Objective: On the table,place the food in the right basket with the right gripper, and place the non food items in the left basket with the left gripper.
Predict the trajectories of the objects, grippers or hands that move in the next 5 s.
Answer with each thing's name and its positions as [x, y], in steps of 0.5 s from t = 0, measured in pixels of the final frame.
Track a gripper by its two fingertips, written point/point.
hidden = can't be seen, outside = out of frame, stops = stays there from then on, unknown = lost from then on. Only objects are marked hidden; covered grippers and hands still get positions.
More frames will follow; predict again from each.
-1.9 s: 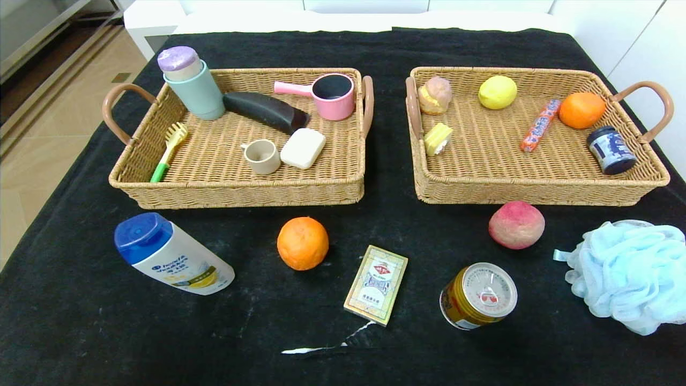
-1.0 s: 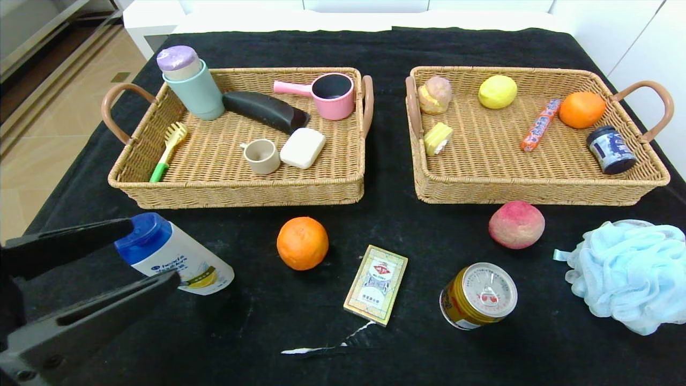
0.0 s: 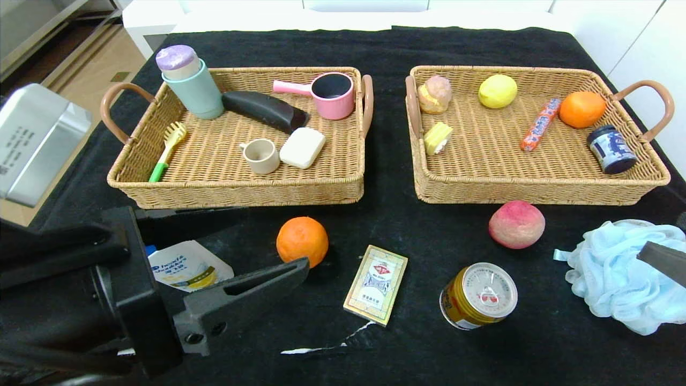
left gripper: [248, 213]/[308, 264] [243, 214]/[302, 268] [235, 209]/[295, 264] [232, 208]/[291, 265] [229, 206]/[287, 264] [225, 205]/[282, 263] [225, 205]/[281, 264] [225, 209]/[282, 268] [227, 211]/[284, 270] [229, 214]/[287, 273] [229, 215]/[287, 275]
right gripper: [677, 218]/[637, 254] [664, 199]/[602, 214] [591, 208]/[554, 219] [537, 190]/[516, 209] [523, 191]/[499, 213] [509, 193]/[483, 216] [501, 196]/[475, 219] [502, 199]/[474, 221] [504, 202]/[477, 223] stops

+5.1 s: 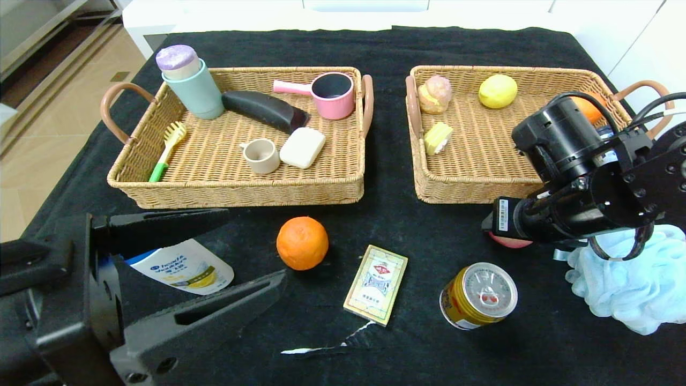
red peach: [513, 224] [513, 224] [531, 218] [550, 212] [539, 186] [520, 155] [503, 128] [497, 133] [483, 136] [479, 136] [478, 134]
left gripper: [229, 216]/[287, 276] [226, 214]/[283, 275] [225, 215]/[281, 278] [224, 216]/[279, 281] [221, 214]/[276, 280] [216, 212]/[273, 277] [212, 209]/[270, 275] [213, 211]/[271, 275] [217, 218]/[274, 283] [216, 216]/[273, 281] [213, 211]/[272, 276]
right gripper: [507, 206]/[481, 225] [507, 206]/[481, 225] [522, 201]/[497, 220] [538, 195]/[514, 215] [529, 170]/[505, 188] [513, 139]/[490, 154] [499, 113]/[476, 126] [494, 117]/[471, 130] [495, 116]/[467, 132] [495, 122]/[467, 140] [498, 135]/[471, 156]

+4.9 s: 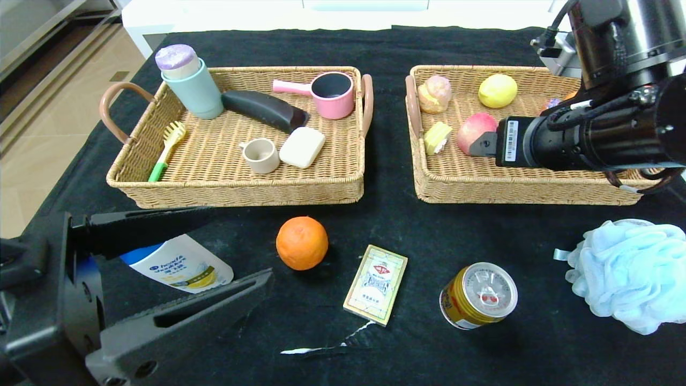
gold drink can: [478, 296] [478, 296] [478, 296] [478, 296] [478, 296] [478, 296] [478, 296] [479, 296] [480, 297] [482, 295] [488, 272]
right gripper: [495, 129]/[468, 149] [506, 173]/[478, 199] [488, 213]/[452, 246] [480, 231]/[444, 264] [473, 249]/[436, 282] [471, 254]/[433, 288] [468, 261]/[433, 292] [465, 266]/[438, 292] [464, 268]/[439, 293] [465, 266]/[440, 291] [470, 244]/[444, 268]

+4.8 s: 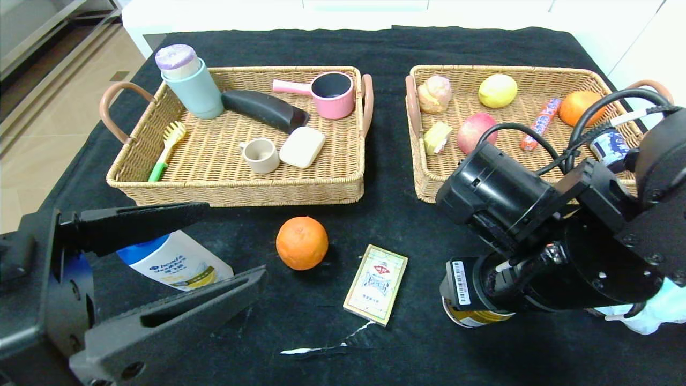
gold drink can: [483, 293] [495, 241] [505, 183] [518, 137] [541, 121] [551, 118] [537, 139] [520, 157] [515, 157] stops
right gripper: [466, 264]/[441, 288] [476, 214]/[450, 237] [486, 159]/[460, 179] [504, 117]/[480, 133] [531, 101]/[509, 115] [543, 100]/[523, 110] [548, 102]/[522, 114] [552, 100]/[522, 115] [552, 100]/[524, 115] [566, 130]/[535, 149] [573, 199]/[507, 227]

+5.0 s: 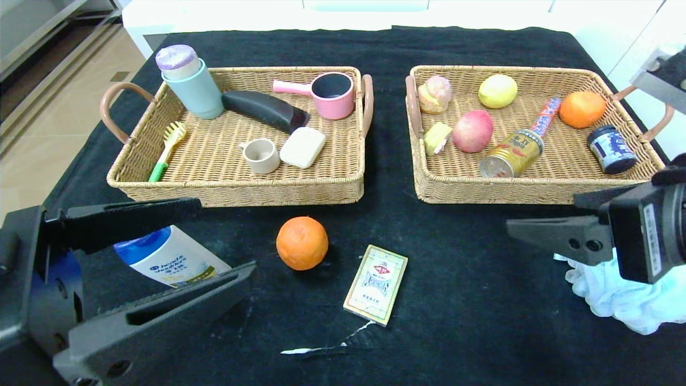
left gripper: [200, 203]/[255, 267] [205, 209]/[264, 273] [183, 189]/[250, 243] [126, 188]/[191, 239] [36, 230]/[89, 291] [36, 284]/[95, 335] [36, 338]/[101, 380] [70, 317]/[134, 362] [95, 297]/[160, 337] [108, 282]/[174, 315] [119, 268]/[186, 294]
right gripper: [573, 199]/[507, 227] [511, 214]/[467, 264] [511, 220]/[470, 273] [511, 226]/[471, 280] [506, 230]/[465, 284] [503, 231]/[461, 285] [499, 232]/[457, 285] [501, 231]/[459, 282] stops

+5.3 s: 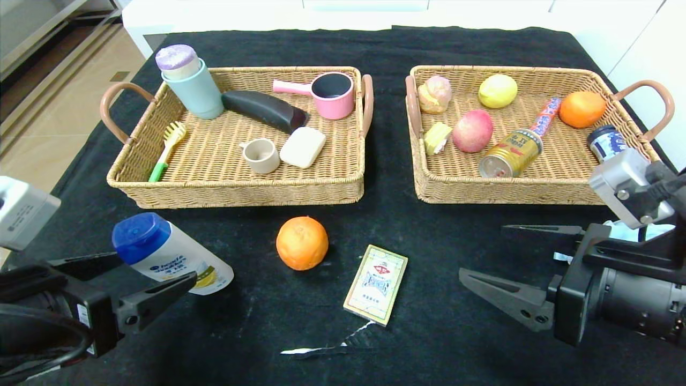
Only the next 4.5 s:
white shampoo bottle with blue cap: [174, 256] [174, 256] [174, 256] [169, 251] [167, 250] [167, 250] [158, 238] [141, 182] [123, 120] [144, 94]
left gripper: [131, 254]/[197, 277] [141, 246]/[206, 263] [148, 243]/[212, 261] [166, 246]/[199, 256] [171, 247]/[194, 255] [170, 248]/[193, 256] [164, 236]/[188, 245] [154, 184]/[176, 190] [144, 124]/[162, 129] [155, 97]/[172, 99]
right gripper: [502, 226]/[459, 273] [502, 227]/[459, 273] [502, 227]/[459, 273] [502, 227]/[459, 273] [502, 226]/[460, 271] [504, 223]/[461, 266] [505, 222]/[461, 265] [505, 221]/[461, 263] [506, 220]/[462, 262] [510, 218]/[466, 258]

